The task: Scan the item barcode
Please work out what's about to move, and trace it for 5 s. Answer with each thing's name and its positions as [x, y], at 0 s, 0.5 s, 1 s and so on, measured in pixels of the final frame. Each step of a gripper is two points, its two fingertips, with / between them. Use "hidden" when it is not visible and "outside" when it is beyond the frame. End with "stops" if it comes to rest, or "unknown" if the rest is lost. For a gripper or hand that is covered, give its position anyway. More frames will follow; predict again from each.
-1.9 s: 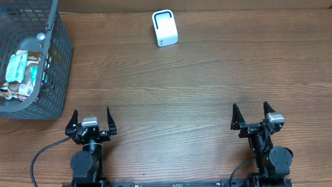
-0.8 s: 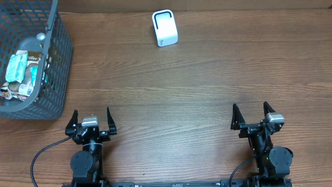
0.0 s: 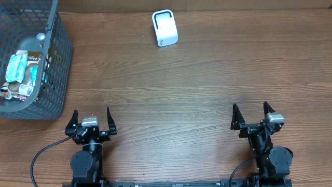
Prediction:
robot's left gripper: [78, 112]/[107, 108] [78, 112]/[107, 108] [78, 112]/[107, 108] [78, 112]/[107, 108] [78, 112]/[107, 108] [78, 112]/[107, 108] [78, 112]/[107, 108] [66, 104]/[100, 100] [44, 122]/[95, 125] outside/[74, 145] [33, 31]/[94, 59]

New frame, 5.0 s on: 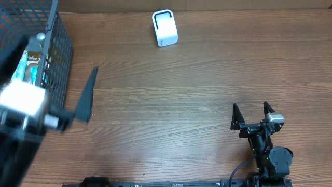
robot's left gripper: [33, 31]/[94, 59] [71, 4]/[109, 22] [69, 13]/[105, 24] outside/[28, 31] [0, 76]/[28, 61] [21, 84]/[46, 72] [33, 88]/[55, 77] [37, 88]/[55, 79] [36, 89]/[56, 79] [40, 89]/[54, 82] [12, 66]/[28, 58]

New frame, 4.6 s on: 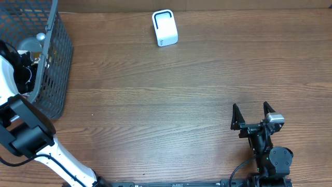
green-lidded jar: hidden hidden [32, 25] [103, 14] [159, 32] [166, 46] [173, 60] [173, 64] [175, 67] [174, 71] [173, 77]
small teal tissue packet: hidden hidden hidden hidden hidden hidden [158, 56] [159, 57] [165, 60] [166, 63] [167, 70]
robot's left gripper: [39, 89]/[53, 82] [1, 56]/[18, 47] [19, 32]/[36, 22] [91, 19]/[109, 16] [143, 32]/[160, 32] [163, 48]/[179, 49] [162, 58]/[178, 59] [162, 60]/[179, 62] [163, 61]/[181, 63] [164, 66]/[181, 68] [164, 73]/[180, 74]

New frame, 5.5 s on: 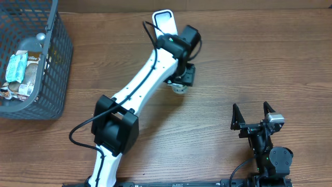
green-lidded jar: [180, 84] [189, 85] [189, 86] [190, 87] [190, 88] [189, 95] stops
small teal tissue packet: [177, 79] [187, 83] [187, 84] [187, 85] [188, 86] [187, 92] [185, 94] [186, 94] [186, 93] stops
robot's left gripper: [173, 81]/[189, 83] [183, 82]/[198, 85] [182, 83]/[197, 86] [182, 85]/[197, 87] [183, 86]/[198, 88] [182, 93]/[197, 95] [180, 96]/[195, 98] [178, 95]/[198, 98] [179, 93]/[199, 97] [179, 88]/[200, 93] [181, 92]/[199, 96]

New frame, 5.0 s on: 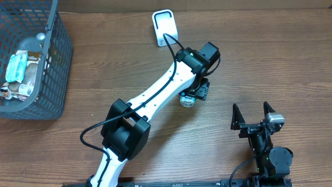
small teal tissue packet: [188, 94] [187, 93] [186, 93] [187, 93] [187, 92] [184, 89] [162, 80] [148, 80] [142, 87] [141, 93] [140, 100]
robot's left gripper: [181, 92]/[199, 96] [175, 93]/[194, 96] [176, 93]/[194, 96] [181, 96]/[196, 99] [182, 94]/[190, 96] [181, 91]/[183, 91] [160, 79]/[162, 79] [141, 77]/[145, 78] [140, 91]/[143, 91] [138, 102]/[142, 102] [132, 103]/[144, 104]

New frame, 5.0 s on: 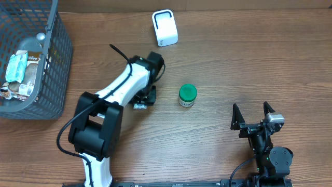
robot's left gripper: [132, 103]/[144, 104] [125, 93]/[139, 91] [134, 102]/[145, 100] [141, 102]/[142, 102] [135, 98]/[136, 99] [138, 96]/[139, 97] [136, 103]/[137, 104] [135, 103]/[142, 106] [135, 105]/[147, 108] [132, 106]/[144, 106] [139, 106]/[143, 106]

